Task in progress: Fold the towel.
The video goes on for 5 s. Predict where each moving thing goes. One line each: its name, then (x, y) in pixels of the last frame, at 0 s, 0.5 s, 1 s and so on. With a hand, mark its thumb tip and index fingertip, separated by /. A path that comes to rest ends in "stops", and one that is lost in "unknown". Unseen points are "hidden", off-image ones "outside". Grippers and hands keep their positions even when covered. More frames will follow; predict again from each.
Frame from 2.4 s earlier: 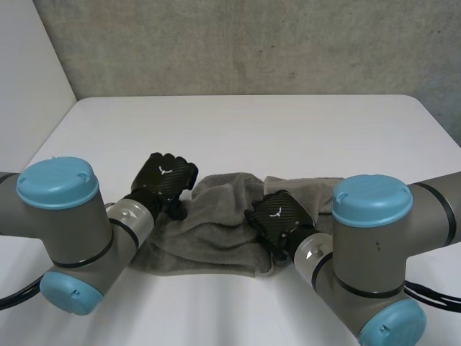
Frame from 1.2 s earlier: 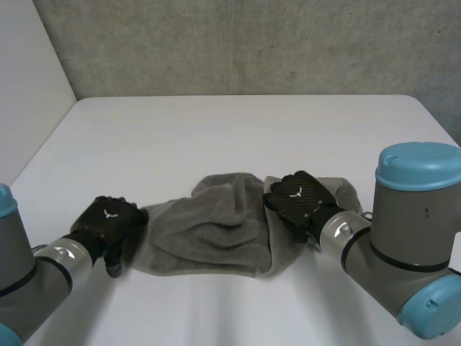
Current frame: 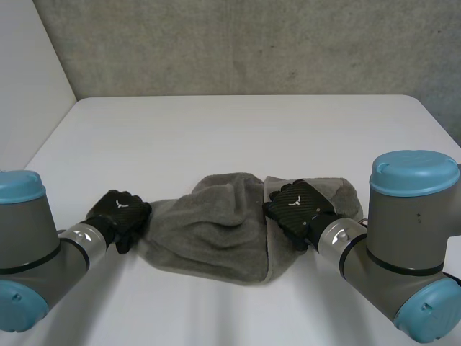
gray towel: (243, 224) (238, 210) (233, 209) (238, 202) (253, 174) (255, 187) (249, 199) (243, 190) (237, 181) (242, 177) (248, 174)
left robot hand: (133, 241)/(147, 221) (100, 179)/(108, 164) (86, 170)/(93, 158) (85, 174)/(91, 161) (68, 137)/(75, 123) (92, 145)/(100, 133) (112, 174)/(120, 162) (108, 189)/(115, 176) (104, 204)/(111, 189) (93, 196)/(100, 181) (80, 183)/(87, 169)
right robot hand: (300, 248)/(267, 213) (323, 192)/(296, 154) (300, 198)/(272, 168) (288, 175)/(267, 158) (354, 105)/(337, 92) (368, 125)/(351, 112) (352, 175)/(335, 157) (354, 203)/(335, 179) (355, 232)/(336, 201) (384, 218)/(366, 190) (419, 195)/(403, 170)

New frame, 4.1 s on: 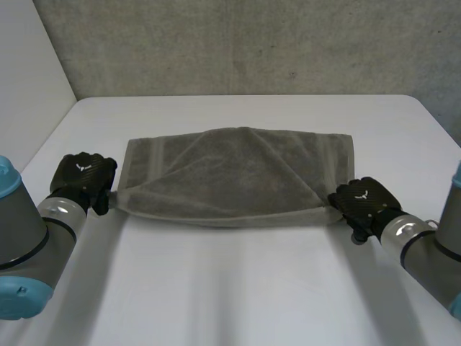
gray towel: (236, 179) (243, 176) (249, 174) (253, 178) (254, 187) (256, 195) (256, 195) (256, 195) (295, 200) (301, 204) (289, 207)
left robot hand: (104, 207)/(110, 192) (91, 194)/(97, 179) (77, 180)/(84, 166) (86, 174)/(93, 151) (110, 173)/(116, 136) (134, 172)/(138, 120) (133, 185)/(142, 122) (145, 205)/(153, 136) (143, 203)/(151, 132) (138, 189)/(146, 114) (164, 192)/(175, 117)
right robot hand: (355, 237)/(336, 205) (391, 214)/(373, 186) (427, 190)/(411, 166) (425, 180)/(409, 153) (399, 178)/(382, 144) (372, 177)/(355, 136) (378, 169)/(363, 112) (381, 233)/(369, 207) outside (281, 169)/(259, 142) (307, 199)/(287, 168)

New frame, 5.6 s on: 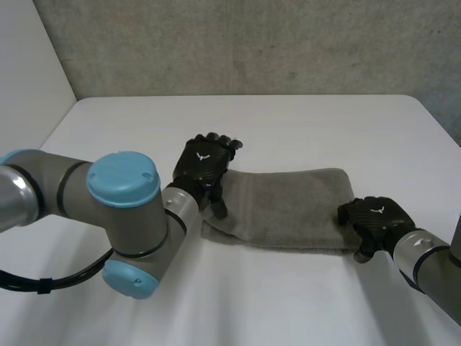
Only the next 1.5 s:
gray towel: (279, 210) (273, 210) (267, 211) (260, 211)
left robot hand: (222, 215)/(240, 145) (224, 219)/(241, 150) (227, 224)/(242, 155) (229, 228)/(243, 161)
right robot hand: (359, 258)/(342, 221) (336, 249)/(317, 206) (312, 241)/(293, 192) (289, 232)/(268, 177)

